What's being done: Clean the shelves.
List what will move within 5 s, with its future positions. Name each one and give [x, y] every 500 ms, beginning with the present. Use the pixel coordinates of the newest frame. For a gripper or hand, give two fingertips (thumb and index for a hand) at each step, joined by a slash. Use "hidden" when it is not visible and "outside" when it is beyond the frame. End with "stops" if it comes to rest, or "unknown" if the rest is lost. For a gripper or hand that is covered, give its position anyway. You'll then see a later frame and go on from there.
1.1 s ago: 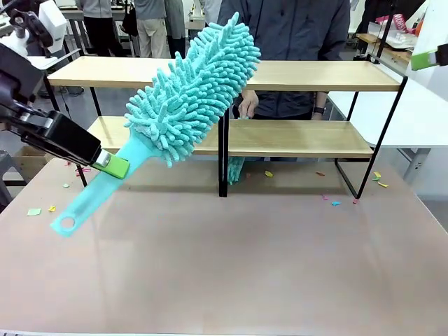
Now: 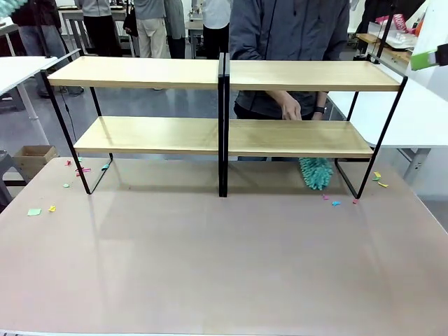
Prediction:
turquoise microfiber duster: [9, 7] [13, 9] [14, 9] [14, 9] [42, 69] [87, 170] [88, 209] [94, 218] [94, 260] stops
turquoise microfiber duster: [309, 155] [323, 147] [312, 143] [262, 149] hidden hidden hidden hidden [236, 158] stops
hand on the left: [300, 120]/[293, 123] [306, 114]/[302, 119] [295, 111]/[291, 118] [248, 123]/[244, 130] [220, 137]/[217, 146] [216, 147]/[214, 158] [214, 146]/[211, 158] [219, 142]/[216, 153] [225, 138]/[223, 148] outside outside
hand on the right: [309, 136]/[312, 146] [309, 136]/[312, 146] [309, 136]/[312, 146] [307, 137]/[309, 148] [302, 142]/[303, 153] [295, 148]/[296, 160] [298, 148]/[298, 160] [299, 145]/[300, 156] [305, 141]/[306, 152] [307, 140]/[308, 151] [309, 140]/[310, 150]
robot's left gripper: outside outside outside outside outside outside outside outside outside/[8, 211] [23, 160]/[25, 163] [18, 127]/[45, 154]
robot's right gripper: [440, 60]/[413, 64] [440, 60]/[413, 64] [440, 60]/[413, 64] [440, 60]/[413, 64] [385, 61]/[366, 66] [357, 170]/[353, 153] [387, 203]/[378, 181] [382, 200]/[373, 178] [383, 200]/[375, 179] [383, 201]/[374, 179] [381, 180]/[381, 150]

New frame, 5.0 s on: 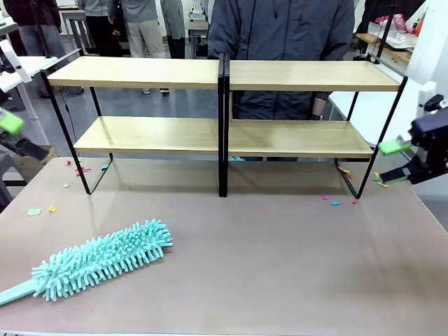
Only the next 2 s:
robot's left gripper: [18, 127]/[45, 154] [17, 104]/[50, 142] stops

